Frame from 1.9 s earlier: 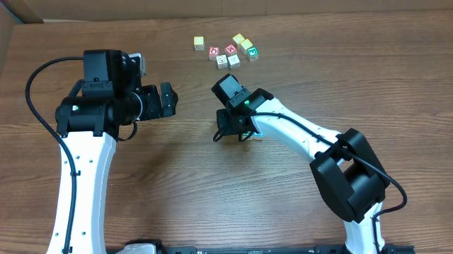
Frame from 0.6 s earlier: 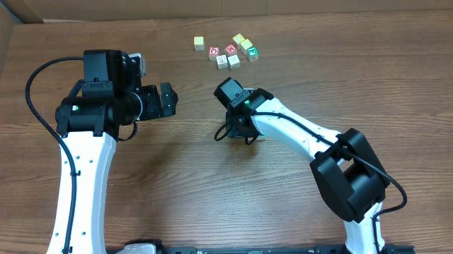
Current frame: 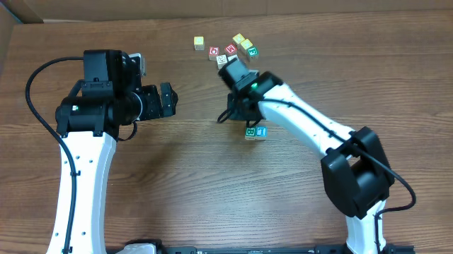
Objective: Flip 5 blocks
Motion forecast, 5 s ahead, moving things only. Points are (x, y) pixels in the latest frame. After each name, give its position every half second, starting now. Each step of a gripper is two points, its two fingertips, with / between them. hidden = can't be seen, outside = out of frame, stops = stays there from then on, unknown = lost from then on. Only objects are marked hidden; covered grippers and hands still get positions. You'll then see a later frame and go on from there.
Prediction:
robot's right gripper: (242, 113)/(244, 113) (250, 104)/(267, 103) (242, 53)/(270, 43) (243, 51)/(267, 42) (247, 58)/(266, 51) (248, 55)/(262, 50) (245, 56)/(259, 50) (245, 57)/(258, 52) (245, 57)/(256, 52) (246, 54)/(255, 50) (250, 49)/(257, 46)

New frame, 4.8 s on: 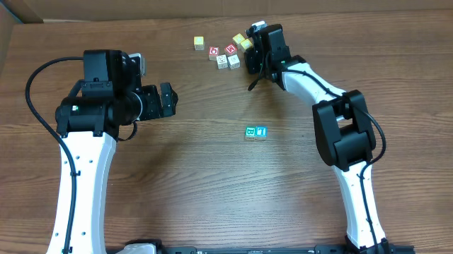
robot's right gripper: (247, 54)/(254, 51) (262, 34)/(270, 32) (241, 86)/(250, 86) (217, 129)/(225, 128) (223, 132)/(232, 131) (222, 135)/(234, 133) (214, 128)/(229, 124) (205, 143)/(205, 143) (215, 146)/(215, 146) (223, 139)/(223, 139) (233, 131)/(233, 131)

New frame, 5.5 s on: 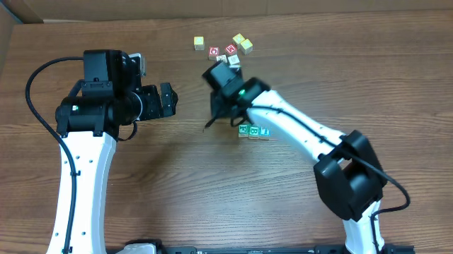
robot's right gripper: (225, 106)/(225, 106) (238, 118)/(238, 118) (241, 122)/(241, 122) (238, 108)/(239, 108) (229, 120)/(230, 120) (234, 131)/(234, 131) (237, 133)/(238, 132) (230, 131)/(231, 131) (250, 90)/(275, 94) (243, 73)/(268, 71) (234, 62)/(254, 58)

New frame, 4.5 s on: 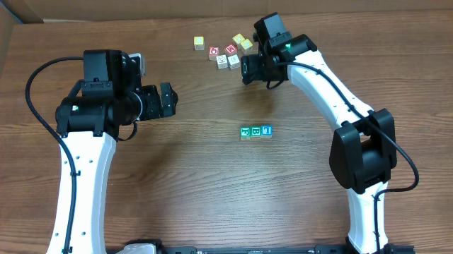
robot's right gripper: (243, 73)/(268, 71) (234, 62)/(254, 58) (226, 63)/(243, 59) (234, 68)/(243, 66) (231, 62)/(248, 59) (230, 56)/(246, 55) (230, 54)/(246, 54) (229, 61)/(244, 61) (236, 60)/(245, 60) (224, 78)/(234, 77) (204, 114)/(213, 112)

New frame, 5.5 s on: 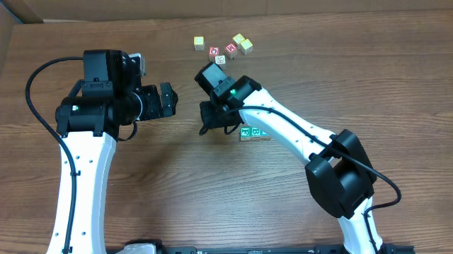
white picture block: hidden hidden (224, 132) (223, 132) (223, 132) (226, 134) hidden hidden hidden hidden (236, 133)
robot's right gripper: (208, 122)/(217, 120) (214, 127)/(224, 125) (205, 131)/(222, 127) (206, 123)/(223, 118) (212, 118)/(215, 117) (218, 129)/(218, 129) (218, 133)/(218, 133) (223, 135)/(223, 135) (222, 131)/(222, 131) (225, 129)/(225, 129) (229, 130)/(229, 130)

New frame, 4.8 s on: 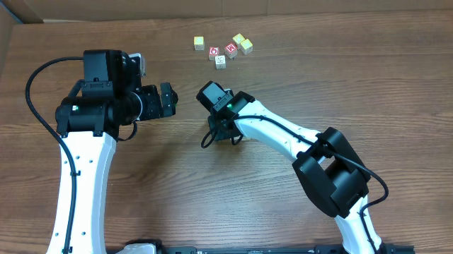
robot's right gripper: (226, 130)/(227, 130) (224, 125)/(226, 125) (234, 114)/(236, 114) (235, 124)/(237, 123) (235, 125)/(237, 125) (230, 122)/(233, 122) (226, 138)/(229, 138) (225, 139)/(228, 139) (226, 136)/(230, 136) (224, 132)/(227, 132) (258, 92)/(289, 95)

